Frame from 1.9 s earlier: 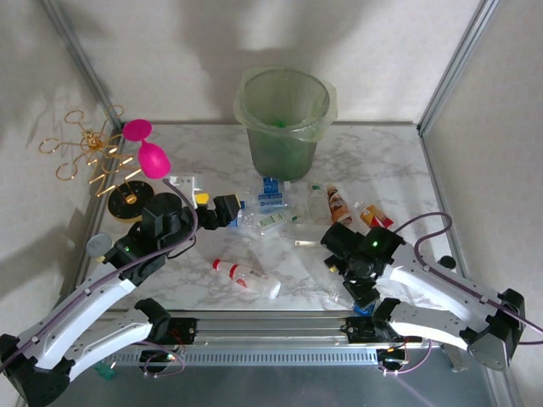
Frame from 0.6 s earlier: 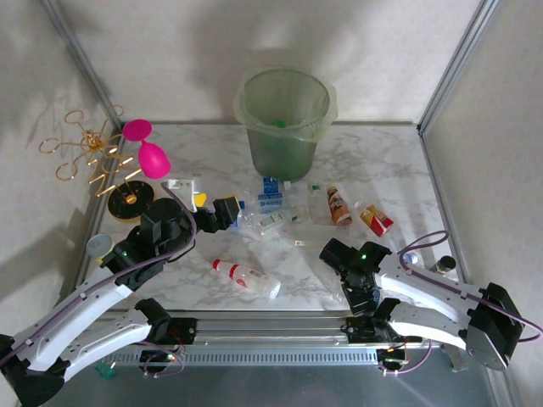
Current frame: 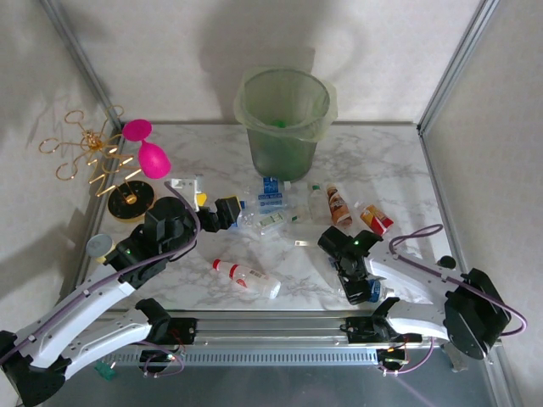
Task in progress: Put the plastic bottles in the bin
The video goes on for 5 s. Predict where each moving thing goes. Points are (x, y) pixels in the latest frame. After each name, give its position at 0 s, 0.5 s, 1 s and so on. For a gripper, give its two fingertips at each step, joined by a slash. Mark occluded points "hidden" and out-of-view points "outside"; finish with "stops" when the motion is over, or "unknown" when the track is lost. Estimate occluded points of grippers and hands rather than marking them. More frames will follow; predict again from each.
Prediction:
clear bottle with blue label and white cap: (363, 291) (352, 286) (341, 281) (332, 278) (332, 279) (332, 263) (325, 181) (319, 99) (303, 92) (284, 103) hidden
robot's left gripper: (206, 195)/(235, 196) (207, 195)/(236, 196) (207, 195)/(236, 196) (206, 195)/(235, 196) (206, 195)/(236, 196) (207, 195)/(236, 196) (207, 195)/(236, 196) (204, 178)/(233, 178) (207, 181)/(236, 180) stops
robot's right gripper: (346, 275)/(355, 296) (345, 274)/(355, 293) (323, 273)/(338, 287) (309, 273)/(331, 290) (318, 272)/(331, 291) (323, 273)/(333, 288) (321, 215)/(334, 228) (311, 107)/(327, 113) (288, 84)/(304, 83) (282, 110)/(296, 107) (279, 111)/(301, 107)

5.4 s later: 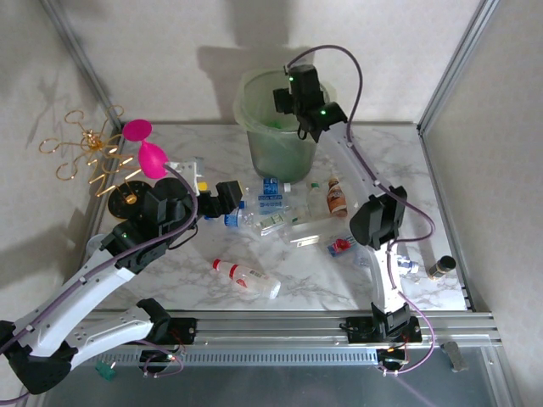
clear bottle with red cap and red label: (248, 279) (248, 279) (248, 279) (248, 279) (247, 280) (248, 281) (258, 260) (252, 229) (251, 216) (249, 217) (253, 203)
robot's left gripper: (207, 184)/(237, 182) (198, 198)/(227, 188) (201, 248)/(223, 230) (208, 268)/(223, 248) (217, 278)/(231, 261) (220, 274)/(229, 265) (236, 238)/(242, 232) (225, 189)/(232, 185) (238, 179)/(244, 179) (238, 177)/(244, 177) (221, 174)/(241, 175)
robot's right gripper: (282, 94)/(306, 90) (287, 94)/(316, 92) (316, 144)/(343, 145) (340, 152)/(367, 156) (343, 155)/(371, 159) (344, 156)/(372, 160) (336, 162)/(363, 162) (292, 188)/(313, 177) (259, 221)/(261, 206) (245, 229)/(245, 219) (244, 224)/(245, 217)

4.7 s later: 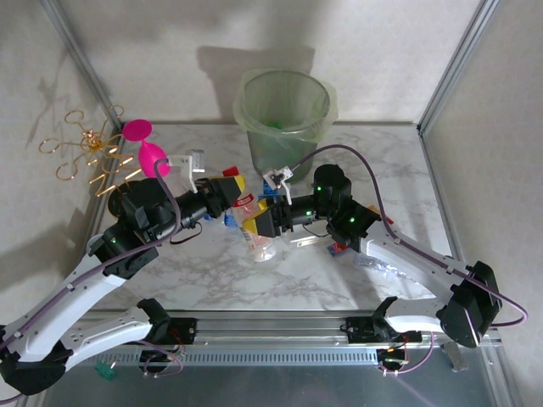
clear bottle with red cap and red label: (249, 216) (255, 195) (269, 142) (283, 88) (286, 104) (284, 137) stops
robot's left gripper: (237, 177)/(243, 177) (203, 170)/(224, 171) (205, 173)/(231, 174) (207, 174)/(234, 175) (210, 176)/(237, 177) (211, 177)/(238, 179) (205, 179)/(233, 179) (194, 196)/(221, 179) (210, 219)/(226, 193) (220, 228)/(234, 203) (220, 226)/(230, 207)
robot's right gripper: (244, 226)/(244, 218) (248, 203)/(252, 197) (280, 92)/(292, 91) (276, 91)/(288, 91) (277, 108)/(295, 108) (277, 106)/(299, 105) (287, 75)/(312, 74) (315, 113)/(340, 113) (333, 152)/(356, 152) (339, 160)/(362, 160) (339, 161)/(363, 161)

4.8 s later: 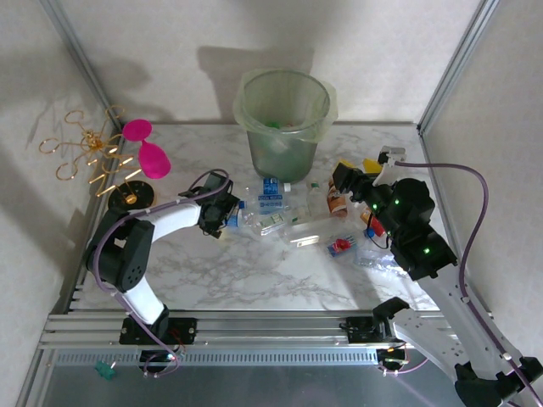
clear bottle with blue cap and dark blue label: (237, 218) (232, 220) (222, 204) (218, 184) (225, 188) (227, 193) (248, 157) (278, 97) (276, 91) (271, 109) (268, 124)
robot's left gripper: (220, 227)/(232, 205) (217, 222)/(224, 208) (205, 202)/(214, 189) (200, 164)/(210, 158) (220, 172)/(229, 175) (225, 174)/(232, 179) (189, 162)/(211, 164) (186, 167)/(212, 165) (190, 169)/(217, 167) (193, 175)/(221, 173) (192, 177)/(220, 175)
robot's right gripper: (340, 161)/(363, 161) (338, 161)/(361, 161) (322, 162)/(346, 160) (263, 190)/(275, 179) (238, 200)/(242, 189) (230, 207)/(229, 200) (236, 187)/(241, 181) (276, 97)/(291, 95) (269, 96)/(283, 94) (264, 115)/(281, 113) (263, 117)/(284, 114)

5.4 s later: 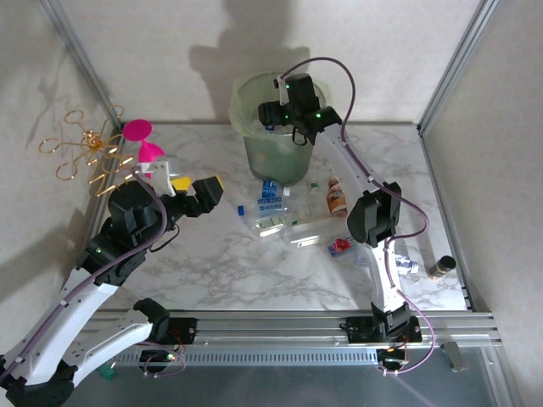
brown coffee bottle: (337, 198) (337, 198) (337, 198) (337, 198) (335, 198) (333, 194) (336, 195) (339, 192) (325, 138) (306, 71) (277, 87)
robot's left gripper: (191, 178)/(218, 176) (191, 182)/(217, 182) (199, 198)/(226, 199) (209, 201)/(234, 201) (212, 203)/(237, 203) (212, 203)/(237, 203) (211, 202)/(236, 203) (210, 203)/(235, 203) (211, 196)/(236, 196) (217, 193)/(241, 196) (216, 194)/(241, 197)
robot's right gripper: (264, 111)/(286, 107) (276, 89)/(300, 85) (312, 152)/(335, 153) (329, 187)/(348, 189) (327, 198)/(345, 200) (328, 194)/(341, 196) (330, 196)/(346, 199) (330, 199)/(345, 202) (333, 146)/(349, 149) (298, 83)/(313, 84) (269, 96)/(281, 100)

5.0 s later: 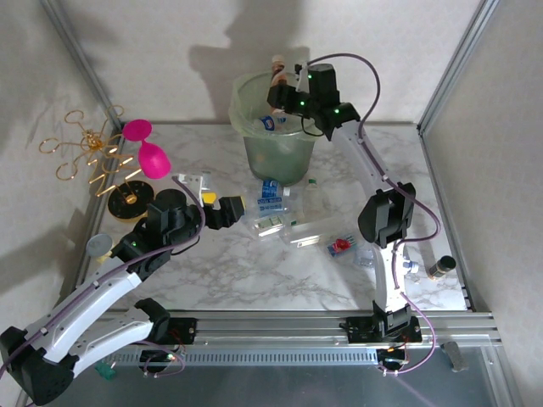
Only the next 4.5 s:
brown coffee bottle: (277, 87) (263, 111) (263, 119) (266, 123) (268, 128) stops
unlabelled clear bottle with white cap: (387, 262) (387, 262) (387, 262) (387, 262) (387, 262) (387, 262) (387, 262) (387, 262) (390, 257) (393, 235)
robot's left gripper: (216, 194)/(241, 197) (216, 194)/(241, 197) (216, 194)/(242, 197) (212, 188)/(237, 190) (205, 190)/(229, 192) (212, 190)/(236, 192) (211, 189)/(235, 192) (210, 189)/(234, 192) stops
robot's right gripper: (269, 96)/(282, 99) (254, 110)/(268, 115) (259, 107)/(276, 111) (273, 89)/(292, 91) (320, 158)/(341, 165) (371, 222)/(386, 251) (380, 242)/(387, 271) (380, 249)/(384, 273) (382, 255)/(385, 271) (391, 224)/(395, 239)

